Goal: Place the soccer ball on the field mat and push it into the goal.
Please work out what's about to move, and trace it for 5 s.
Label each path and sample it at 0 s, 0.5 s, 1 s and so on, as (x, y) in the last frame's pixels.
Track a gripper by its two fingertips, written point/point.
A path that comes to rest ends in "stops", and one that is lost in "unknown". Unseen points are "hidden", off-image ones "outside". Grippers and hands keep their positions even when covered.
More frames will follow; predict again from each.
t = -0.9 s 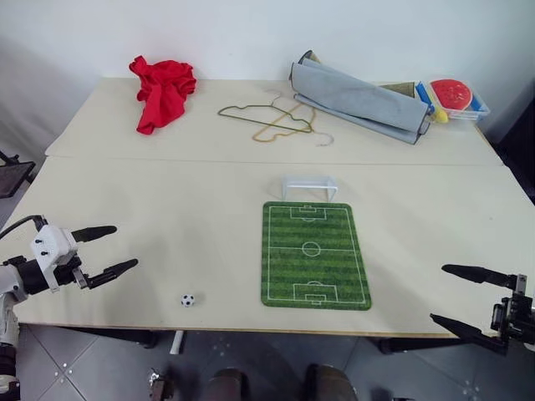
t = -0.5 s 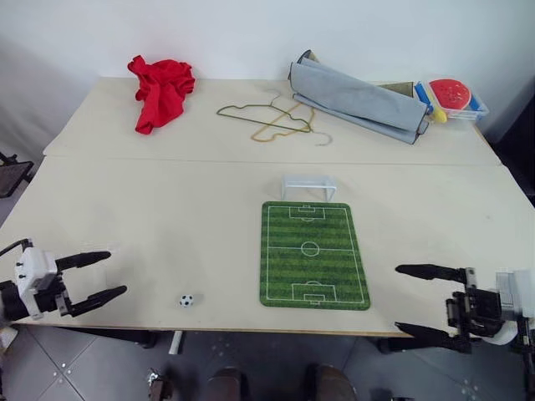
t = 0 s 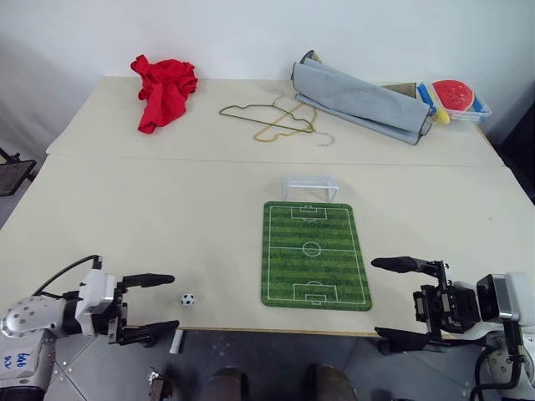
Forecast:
small soccer ball: (187, 300) (187, 300) (224, 259) (293, 274) (319, 293) (326, 289) (324, 291) (323, 292) (323, 292) (321, 291) (315, 261)
left gripper: (175, 278)/(179, 323) (194, 282)/(198, 311) (237, 251)/(238, 269) (304, 269)/(306, 284) (329, 289)/(331, 304) (336, 283)/(339, 298) (336, 279)/(339, 304) (335, 274)/(339, 309) (281, 301)/(281, 323) (305, 312)/(306, 322) (315, 282)/(317, 288)
right gripper: (371, 262)/(374, 328) (391, 266)/(390, 323) (425, 268)/(416, 320) (460, 283)/(448, 333) (462, 291)/(450, 341) (444, 290)/(434, 343) (433, 282)/(422, 335) (421, 274)/(410, 327) (431, 274)/(420, 324) (434, 285)/(423, 331) (428, 289)/(415, 333)

